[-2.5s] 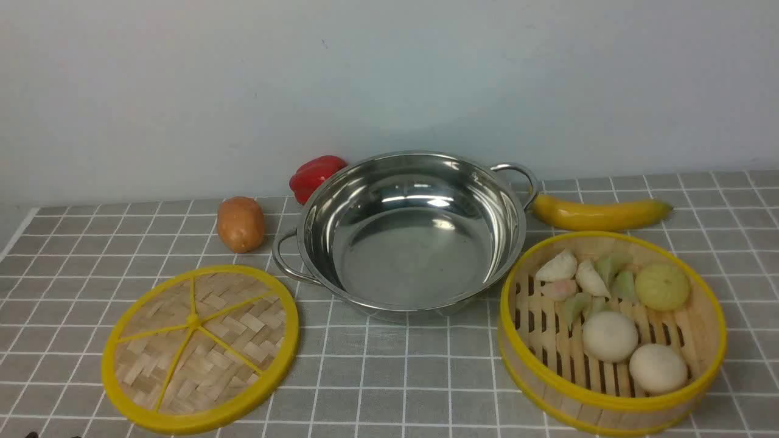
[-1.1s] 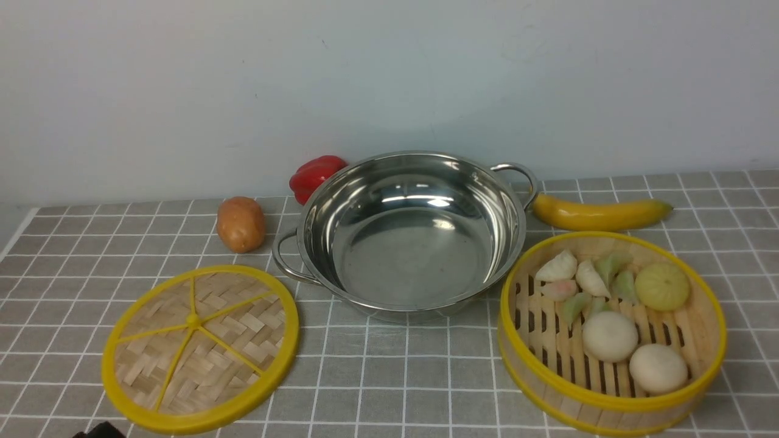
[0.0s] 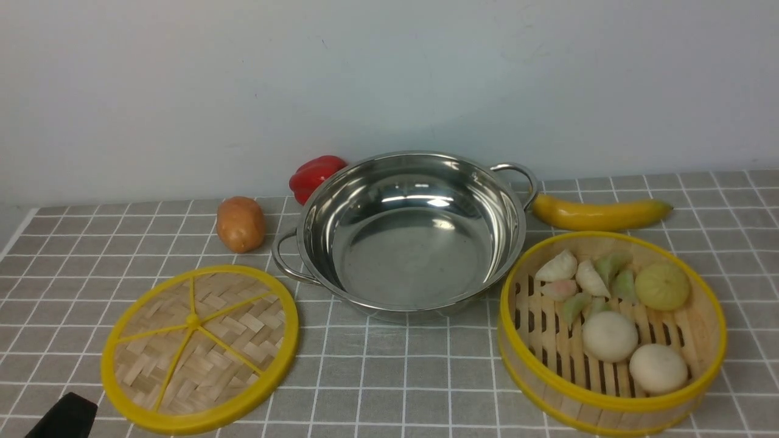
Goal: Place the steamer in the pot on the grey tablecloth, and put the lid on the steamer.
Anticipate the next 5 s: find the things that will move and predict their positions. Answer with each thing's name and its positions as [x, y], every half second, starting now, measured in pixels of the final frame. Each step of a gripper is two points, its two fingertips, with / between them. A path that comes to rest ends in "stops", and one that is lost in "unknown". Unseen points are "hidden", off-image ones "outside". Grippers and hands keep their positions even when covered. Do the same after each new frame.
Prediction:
yellow-rimmed bamboo steamer with buns: [612, 332] [612, 332] [612, 332] [615, 337] [623, 349] [632, 294] [527, 228] [416, 204] [411, 231] [413, 234] [414, 236]
robot's left gripper: [64, 415]/[75, 403] [56, 412]/[73, 403] [56, 412]/[73, 403] [64, 415]/[81, 406] [64, 415]/[82, 407] [64, 415]/[82, 407] [64, 415]/[82, 407] [64, 415]/[83, 407] [64, 415]/[83, 407] [61, 414]/[80, 406] [36, 396]/[61, 388]
robot's right gripper: outside [742, 320]/[771, 326] [707, 320]/[733, 326] [722, 312]/[749, 317] [713, 348]/[728, 350] [773, 348]/outside [627, 170]/[632, 170] [474, 158]/[479, 157] [483, 205]/[487, 204] [476, 204]/[493, 200] [475, 141]/[511, 133]

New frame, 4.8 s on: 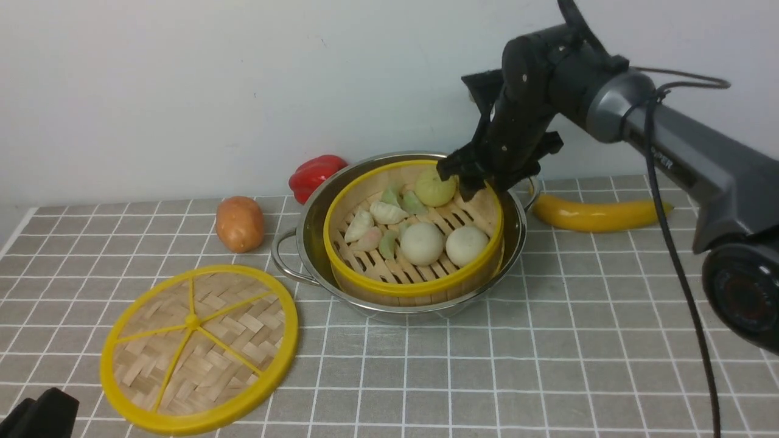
yellow-rimmed woven bamboo lid: [200, 348] [200, 348] [200, 348] [200, 348] [200, 348] [200, 348] [200, 348] [199, 349] [157, 343] [204, 204] [333, 215]
robot's left gripper: [35, 406]/[57, 398] [37, 292]/[70, 287] [139, 226]/[165, 225] [158, 293]/[183, 290] [172, 310]/[196, 308] [186, 313]/[209, 310] [189, 316]/[202, 314] [185, 319]/[206, 317] [172, 322]/[184, 322] [218, 151]/[231, 153] [387, 177]/[397, 181]
robot's right gripper: [466, 196]/[498, 189] outside outside outside outside outside stops

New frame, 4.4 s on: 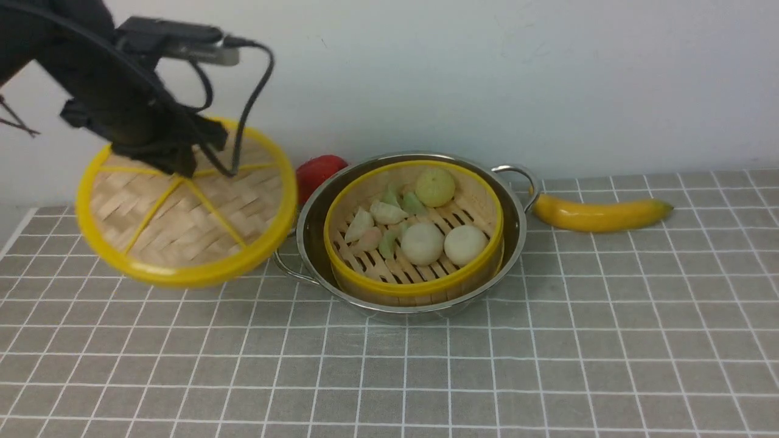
yellow-rimmed woven bamboo lid: [186, 202] [315, 214] [411, 223] stops
robot's left gripper: [181, 167]/[194, 169] [380, 174]/[391, 178] [407, 188]/[417, 191] [406, 188]/[417, 192] [371, 131]/[417, 150] outside [264, 161]/[264, 161] [237, 298]/[237, 298] [191, 302]/[194, 304] [8, 407]/[17, 408] outside

